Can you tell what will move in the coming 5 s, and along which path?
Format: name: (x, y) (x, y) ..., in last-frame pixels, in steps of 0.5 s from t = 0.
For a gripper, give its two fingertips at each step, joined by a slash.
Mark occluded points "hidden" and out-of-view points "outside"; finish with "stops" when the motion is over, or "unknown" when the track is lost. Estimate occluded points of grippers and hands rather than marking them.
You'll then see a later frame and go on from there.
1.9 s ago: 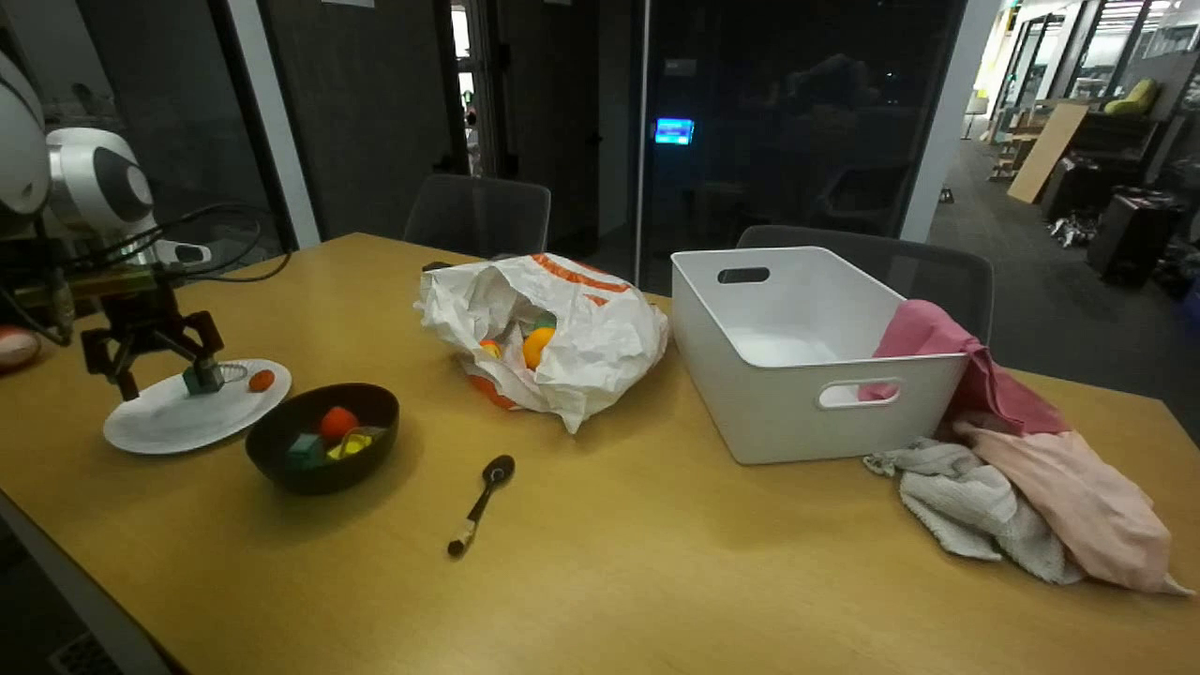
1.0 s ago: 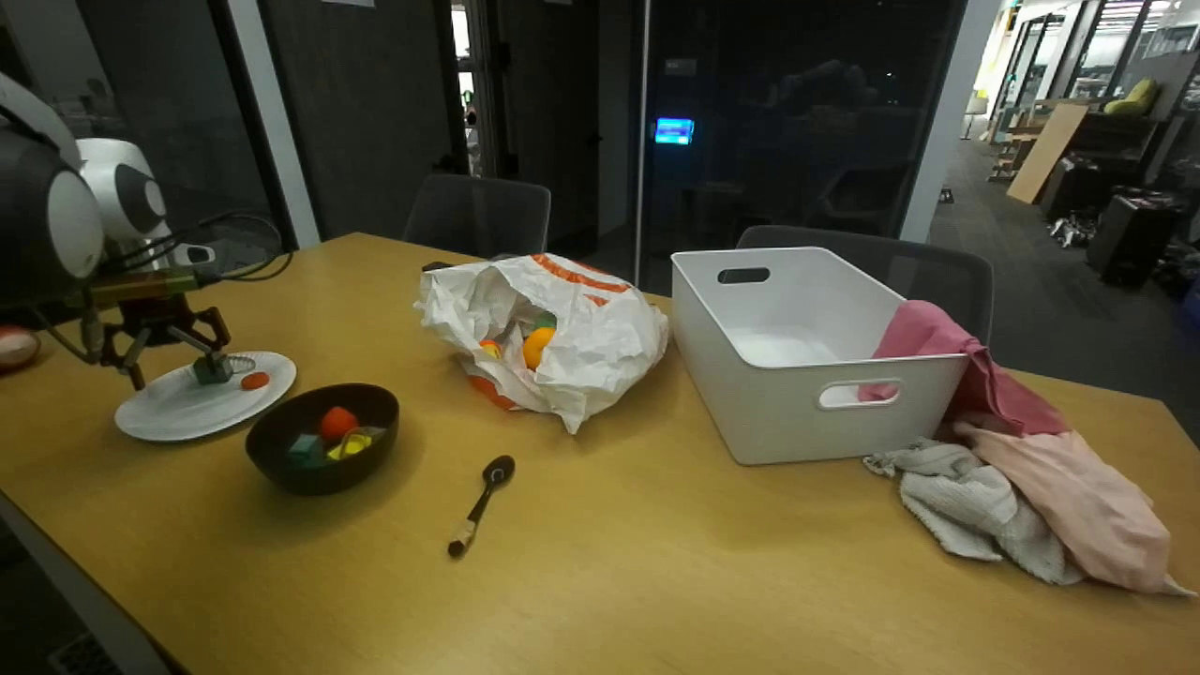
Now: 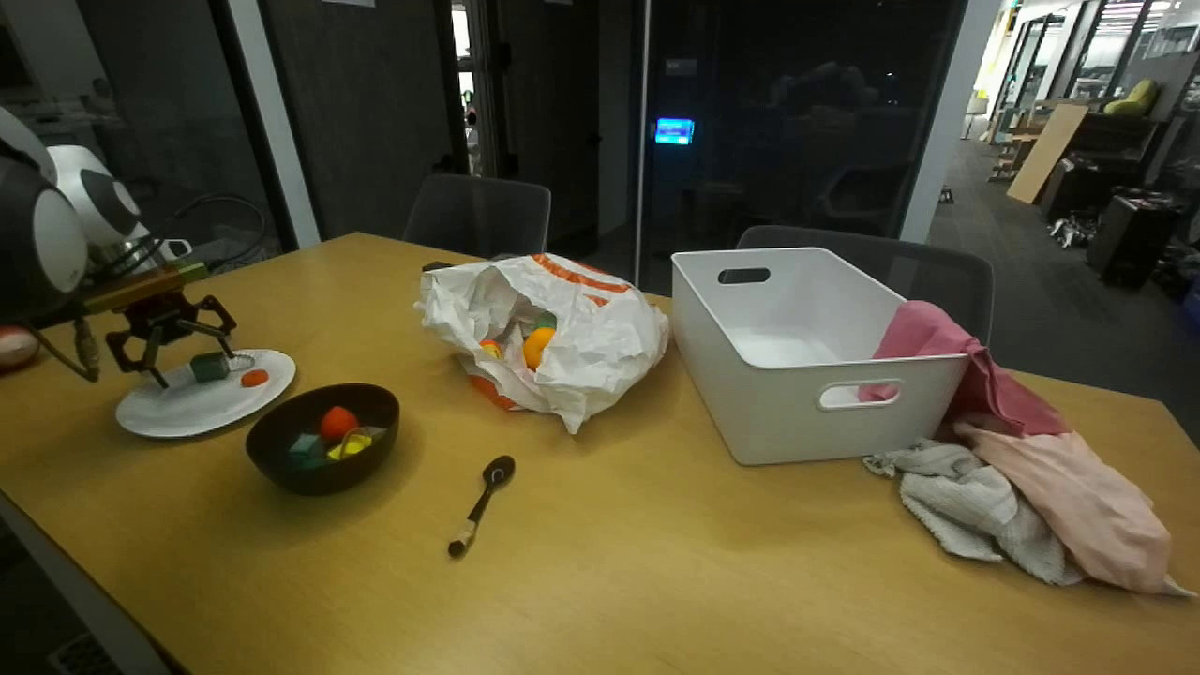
dark green block: (210, 367) (231, 360) (253, 353) (279, 335) (303, 322) (327, 341) (340, 393) (325, 429) stops
gripper: (230, 358)/(170, 385) (243, 365)/(209, 382) (265, 362)/(236, 377) (303, 336)/(274, 352) (323, 318)/(292, 330) (360, 347)/(327, 356) (353, 409)/(320, 412) (340, 420)/(286, 423) (302, 388)/(236, 394) (280, 401)/(221, 402) (263, 392)/(208, 392)

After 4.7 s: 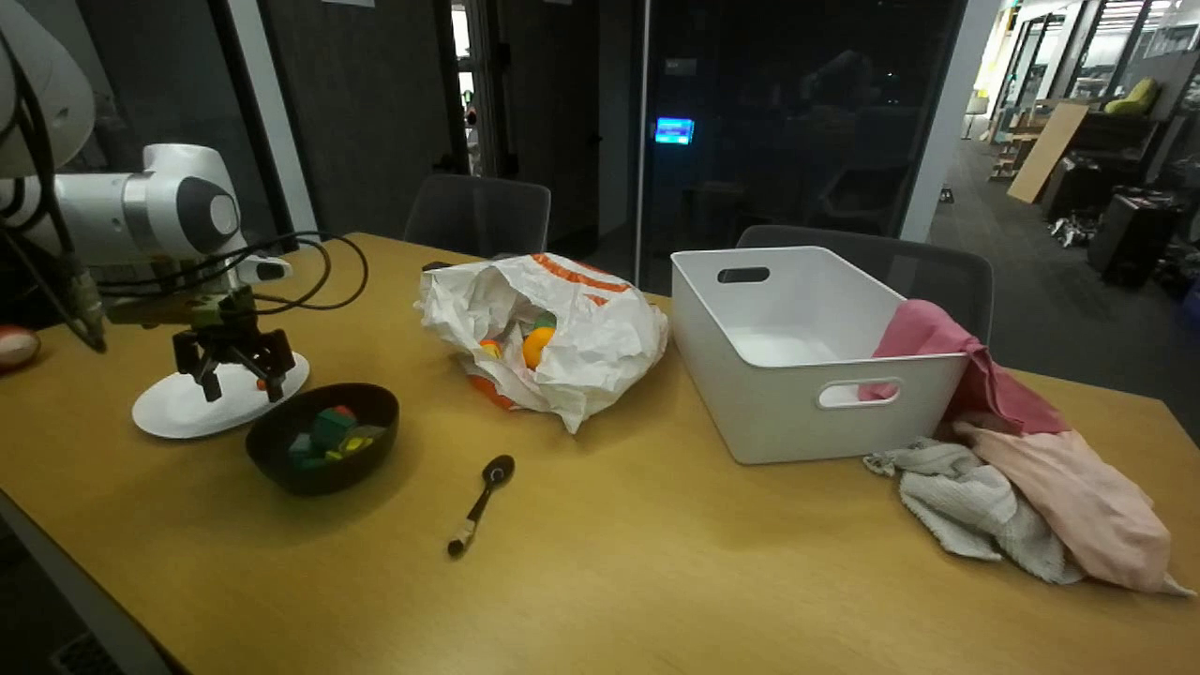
small orange disc: (270, 383) (269, 381) (267, 380) (265, 379) (261, 379) (257, 372) (271, 351) (340, 331) (350, 391) (362, 419) (371, 435)
gripper: (274, 401)/(217, 401) (265, 389)/(211, 389) (282, 390)/(230, 393) (276, 382)/(224, 385) (269, 384)/(239, 386) (267, 385)/(244, 387) (275, 343)/(251, 346) (352, 329)/(331, 330) (366, 407)/(345, 406) (333, 401)/(285, 403) (283, 386)/(230, 389)

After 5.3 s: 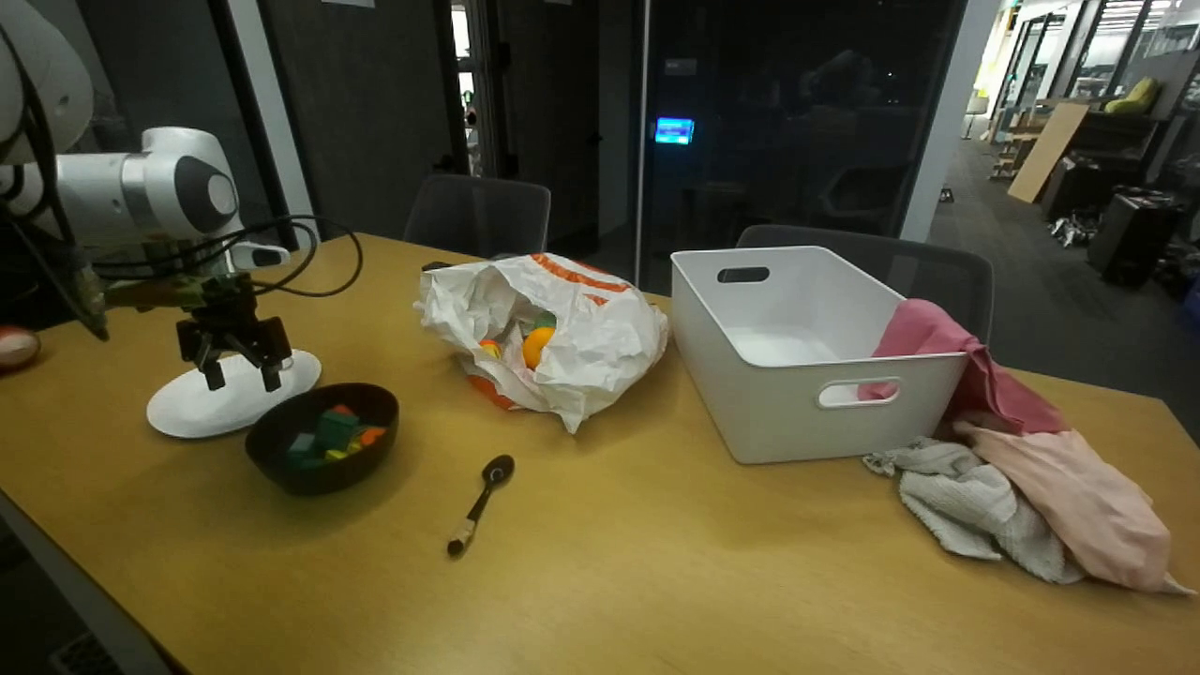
white paper plate: (234, 394) (234, 394) (234, 394) (234, 394) (234, 394) (234, 394) (233, 392) (235, 389) (246, 379) (261, 378) (276, 377)
gripper: (273, 391)/(220, 390) (234, 390)/(179, 390) (238, 377)/(180, 381) (244, 384)/(187, 388) (241, 373)/(183, 376) (255, 368)/(199, 371) (273, 356)/(219, 361) (283, 357)/(236, 361) (277, 362)/(249, 364) (265, 364)/(262, 364) (256, 360)/(251, 360)

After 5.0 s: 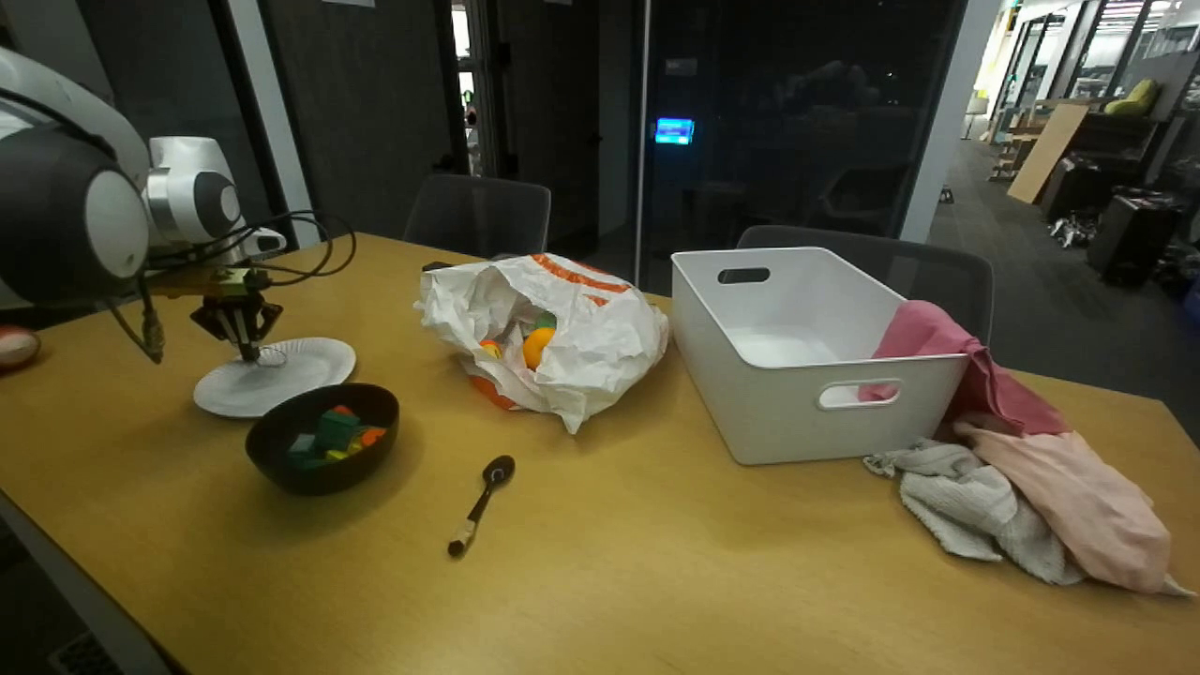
thin rubber band: (270, 358) (270, 358) (270, 358) (270, 358) (271, 358) (276, 357) (277, 353) (282, 336) (317, 306) (338, 314) (351, 349)
gripper: (256, 360)/(251, 360) (255, 349)/(246, 349) (286, 350)/(246, 352) (299, 358)/(246, 360) (297, 365)/(254, 367) (282, 367)/(270, 367) (279, 366)/(273, 367) (280, 335)/(274, 335) (329, 290)/(324, 290) (350, 298)/(346, 297) (345, 341)/(342, 340)

